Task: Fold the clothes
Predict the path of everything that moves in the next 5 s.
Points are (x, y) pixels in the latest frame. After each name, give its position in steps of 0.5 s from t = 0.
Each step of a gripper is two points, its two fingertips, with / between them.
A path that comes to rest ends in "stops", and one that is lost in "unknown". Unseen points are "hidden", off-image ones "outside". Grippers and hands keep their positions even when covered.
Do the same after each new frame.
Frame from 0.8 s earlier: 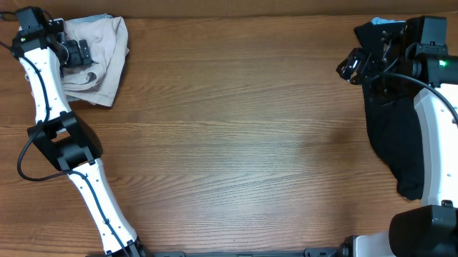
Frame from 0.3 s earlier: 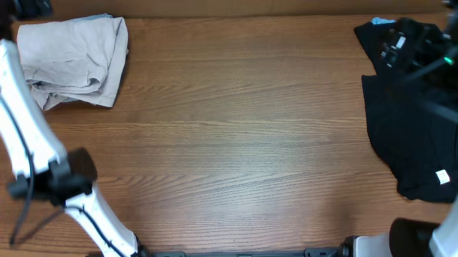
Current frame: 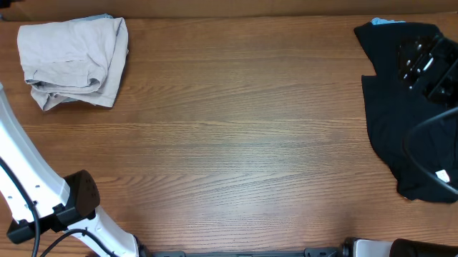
robot's left gripper: outside outside outside/(45, 15) outside/(45, 15) outside/(45, 15) outside/(45, 15) outside/(48, 15) (55, 79)/(111, 81) (121, 137)/(162, 141) (126, 146)/(165, 150) (127, 150)/(165, 153)
robot's right gripper: (399, 45)/(448, 61) (395, 46)/(447, 60) (357, 117)/(400, 120) (329, 142)/(364, 142) (326, 145)/(359, 144) stops

